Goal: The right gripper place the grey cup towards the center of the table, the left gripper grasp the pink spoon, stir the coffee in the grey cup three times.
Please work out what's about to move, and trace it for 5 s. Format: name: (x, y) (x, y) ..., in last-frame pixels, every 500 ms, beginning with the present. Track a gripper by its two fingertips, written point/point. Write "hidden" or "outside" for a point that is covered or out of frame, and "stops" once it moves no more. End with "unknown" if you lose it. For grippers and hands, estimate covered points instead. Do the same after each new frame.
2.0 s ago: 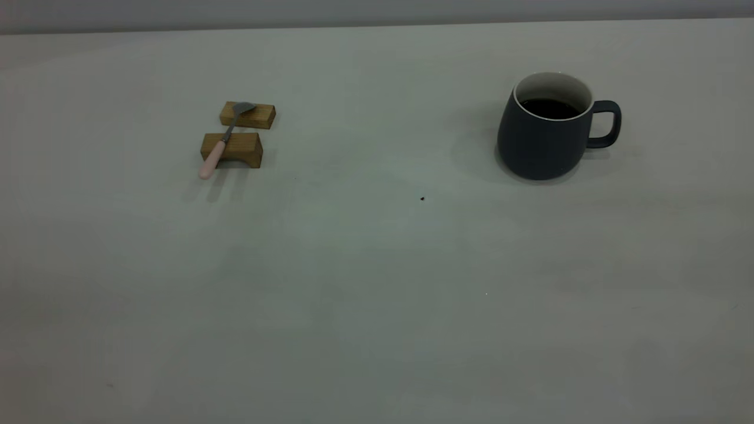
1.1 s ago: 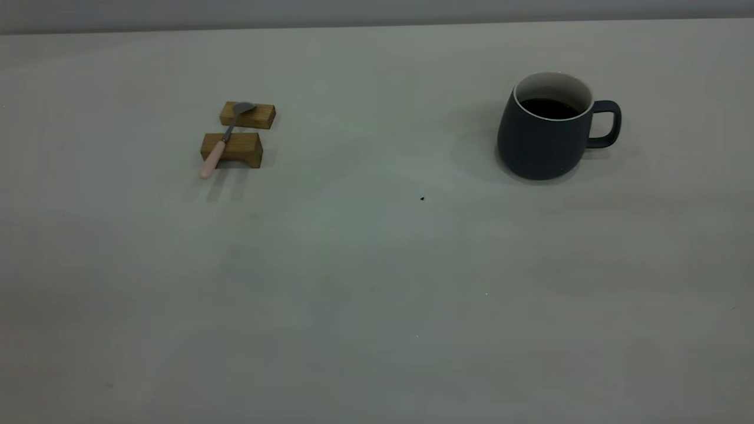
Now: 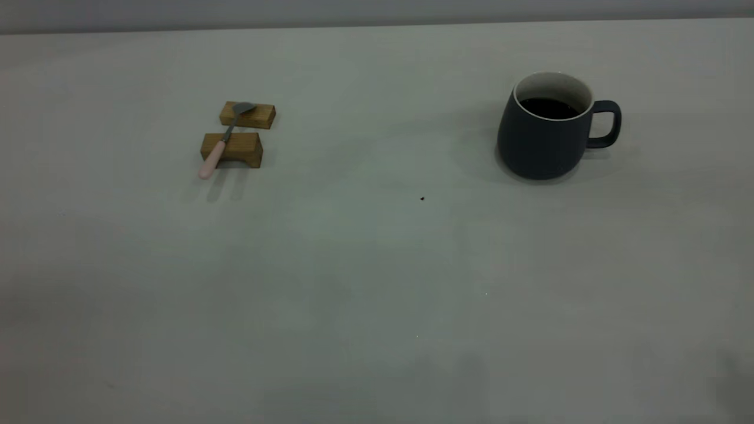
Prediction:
dark grey cup of coffee: (553, 126) (553, 126) (553, 126) (553, 126) (511, 127) (458, 127) (406, 128) (394, 128) stops
robot's right gripper: outside outside (671, 36)/(688, 11) (626, 98)/(626, 61) (611, 133)/(610, 98) (545, 153)/(542, 116) (445, 139)/(442, 105) (450, 66)/(463, 46) (672, 6)/(722, 5) outside outside

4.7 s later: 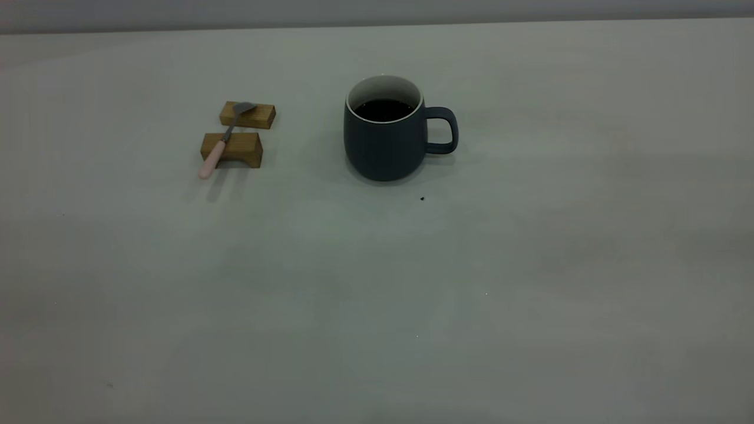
pink-handled spoon: (225, 140) (225, 140) (225, 140) (225, 140) (225, 140) (225, 140) (225, 140) (225, 140) (226, 140) (264, 110) (327, 61)
robot's left gripper: outside outside outside outside outside outside/(60, 65) (152, 127)/(202, 125) (191, 159)/(237, 156) (212, 172)/(231, 170) (257, 83)/(267, 78) outside

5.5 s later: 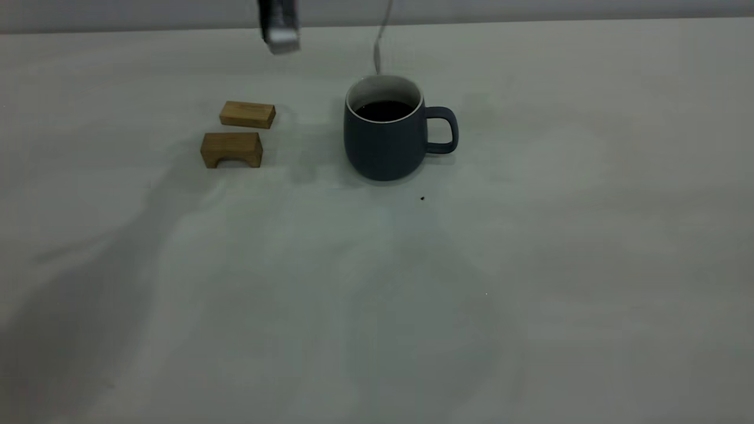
pink-handled spoon: (388, 13) (405, 48) (391, 67) (405, 76) (403, 86) (390, 90) (387, 87) (384, 84) (398, 88) (412, 97) (404, 102)
robot's left gripper: outside (453, 30)/(450, 24) (425, 57)/(423, 52) (438, 54)/(435, 49) (442, 71)/(440, 66) (428, 51)/(424, 46) (455, 63)/(453, 56) (409, 72)/(407, 67) (439, 54)/(436, 48) (426, 78)/(425, 71) (411, 85)/(410, 68)

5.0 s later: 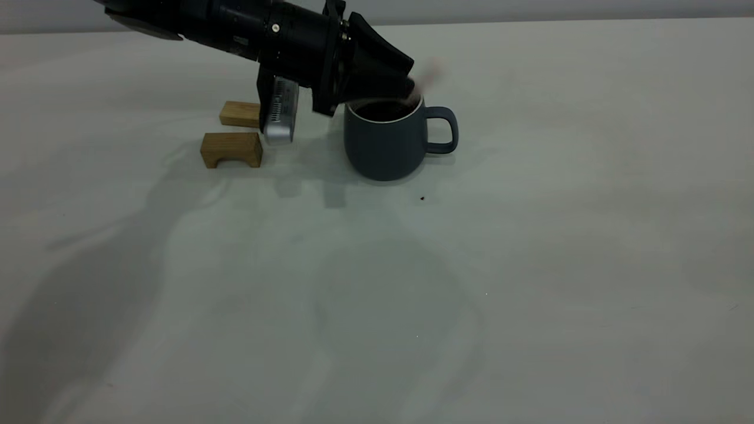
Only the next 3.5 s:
robot's left gripper: (410, 90)/(410, 69) (348, 79)/(385, 34) outside outside outside outside stops

